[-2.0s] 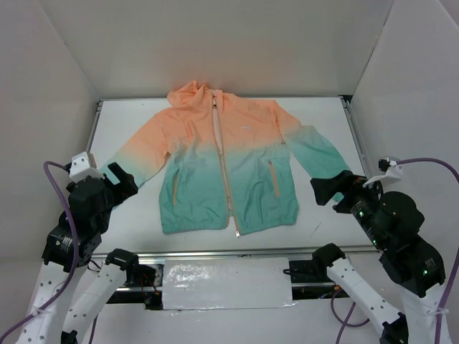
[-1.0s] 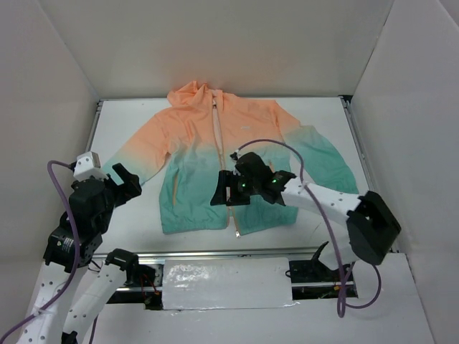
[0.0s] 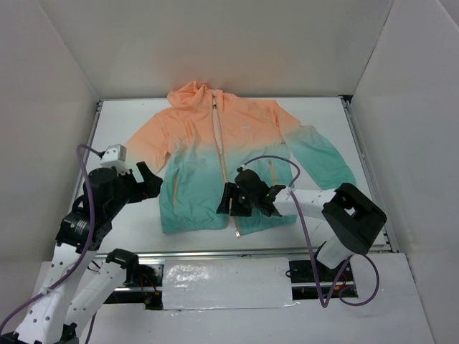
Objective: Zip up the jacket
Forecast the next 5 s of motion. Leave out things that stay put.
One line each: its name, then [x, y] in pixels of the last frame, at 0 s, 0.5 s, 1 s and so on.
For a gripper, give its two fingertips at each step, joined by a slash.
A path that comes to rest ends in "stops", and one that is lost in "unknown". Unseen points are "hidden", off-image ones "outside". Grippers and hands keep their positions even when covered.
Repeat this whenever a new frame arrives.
robot's left gripper: [137, 183]/[161, 179] [142, 184]/[165, 181] [143, 184]/[166, 181] [145, 183]/[168, 181] [147, 184]/[169, 183] [148, 184]/[170, 183] [148, 185]/[170, 184] [148, 185]/[171, 184] [149, 185]/[171, 184] [149, 185]/[171, 185] [158, 188]/[179, 188]
robot's right gripper: [217, 212]/[230, 214] [218, 212]/[227, 214] [223, 214]/[223, 214] [215, 211]/[226, 214] [216, 210]/[221, 212] [216, 208]/[217, 208] [217, 210]/[217, 210] [215, 212]/[215, 212] [211, 217]/[219, 220] [205, 214]/[212, 218] [213, 219]/[213, 219]

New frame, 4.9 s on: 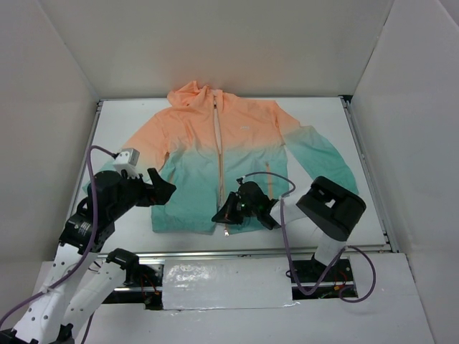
robot's left gripper: [154, 186]/[175, 186] [187, 213]/[201, 216] [191, 217]/[205, 220] [200, 218]/[210, 221] [204, 218]/[212, 220] [206, 219]/[212, 221] [210, 220]/[211, 220] [211, 222]/[211, 222] [209, 223]/[209, 223] [205, 219]/[205, 219] [204, 219]/[204, 219]
robot's right gripper: [212, 220]/[212, 220] [206, 211]/[206, 211] [213, 210]/[213, 210] [213, 211]/[213, 211] [212, 212]/[212, 212] [212, 213]/[212, 213] [212, 213]/[212, 213] [212, 209]/[230, 210] [225, 220]/[240, 219] [239, 227]/[250, 225] [235, 229]/[245, 227]

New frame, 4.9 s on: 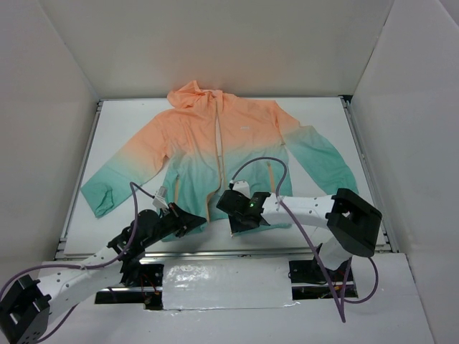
robot's left gripper: [204, 219]/[204, 219] [204, 219]/[204, 219] [204, 216]/[204, 216] [211, 202]/[211, 202] [212, 200]/[212, 200] [210, 205]/[210, 205] stops
robot's right gripper: [235, 228]/[244, 226] [235, 230]/[237, 229] [235, 228]/[235, 228] [227, 219]/[227, 219] [226, 213]/[226, 213] [224, 208]/[224, 208] stops

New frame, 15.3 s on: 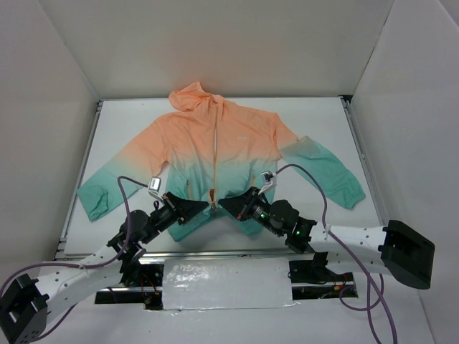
robot's left gripper: [207, 202]/[207, 202] [209, 205]/[209, 205] [212, 207]/[212, 207] [213, 215]/[213, 215] [214, 225]/[214, 225] [216, 231]/[216, 231] [216, 234]/[216, 234] stops
robot's right gripper: [220, 200]/[220, 200] [220, 200]/[220, 200] [222, 201]/[222, 201] [224, 208]/[224, 208] [225, 220]/[225, 220] [225, 225]/[228, 226] [223, 223]/[228, 223] [219, 246]/[224, 245] [217, 244]/[223, 244] [221, 241]/[222, 242] [221, 241]/[224, 241]

